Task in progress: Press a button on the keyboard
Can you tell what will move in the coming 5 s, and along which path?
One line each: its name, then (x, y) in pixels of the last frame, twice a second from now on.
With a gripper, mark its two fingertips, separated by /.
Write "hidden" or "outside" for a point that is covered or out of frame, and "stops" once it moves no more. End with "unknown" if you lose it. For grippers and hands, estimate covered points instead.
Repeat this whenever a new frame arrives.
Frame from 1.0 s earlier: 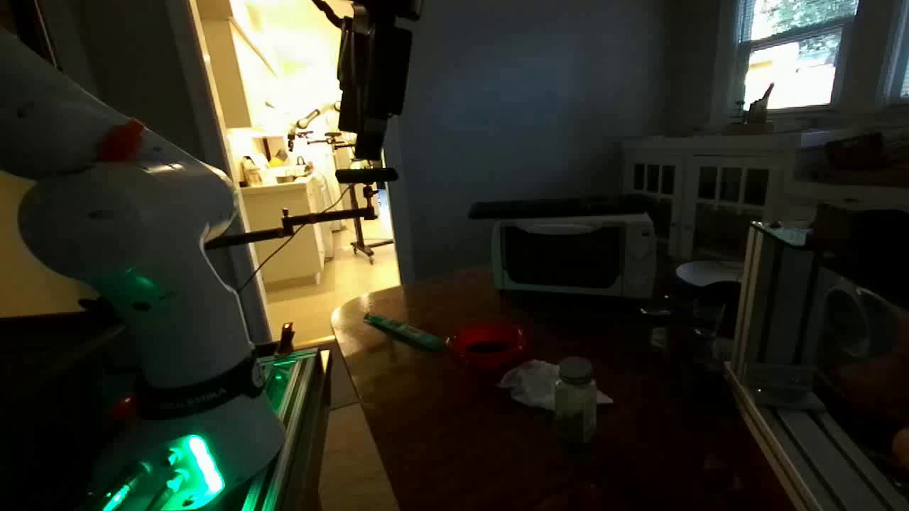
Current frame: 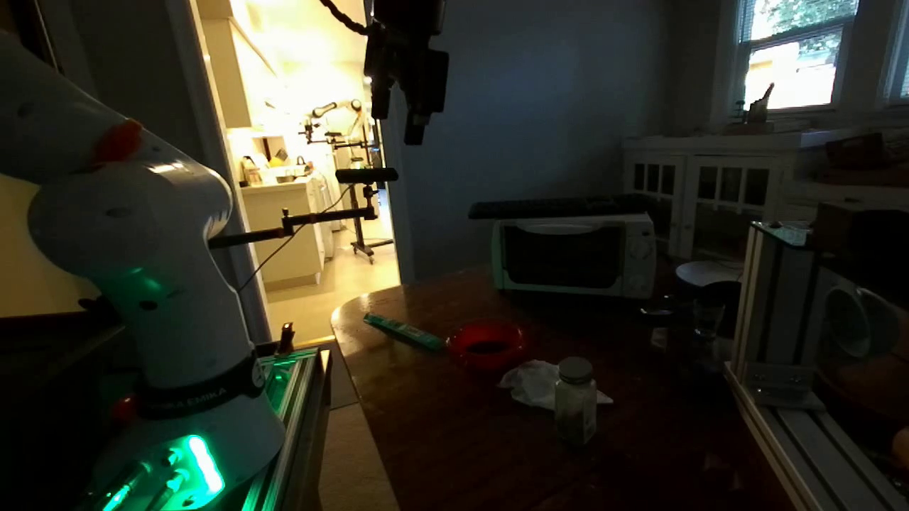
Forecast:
gripper: (412, 145)/(381, 121) (439, 153)/(396, 135) (452, 166)/(410, 156) (468, 169)/(453, 169) (480, 165)/(479, 165) (489, 169)/(489, 169) (507, 182)/(507, 182) (519, 189)/(519, 190) (526, 197)/(526, 197) (529, 204)/(529, 204) (526, 205)/(526, 205)

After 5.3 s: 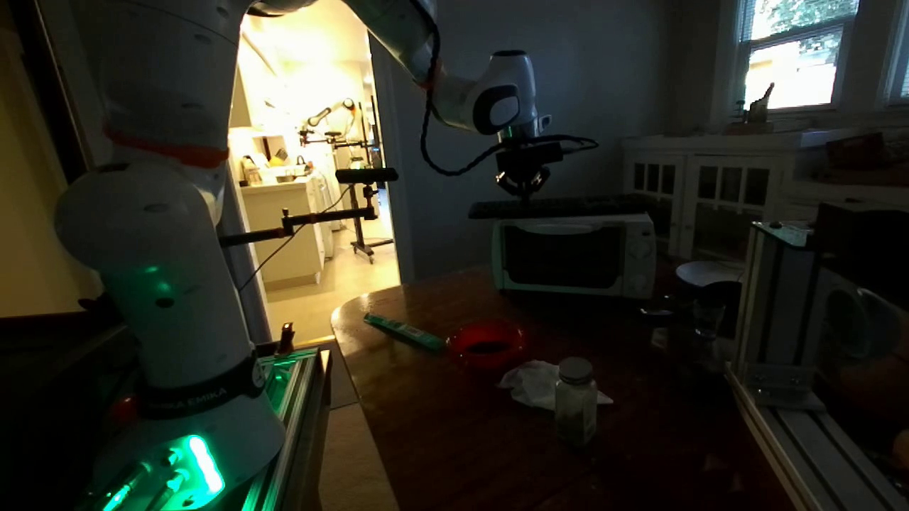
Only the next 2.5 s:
gripper: (527, 206)/(526, 206) (527, 207)/(527, 207) (531, 201)/(531, 201) (537, 179)/(532, 180) (542, 156)/(516, 160) (544, 138)/(507, 143)

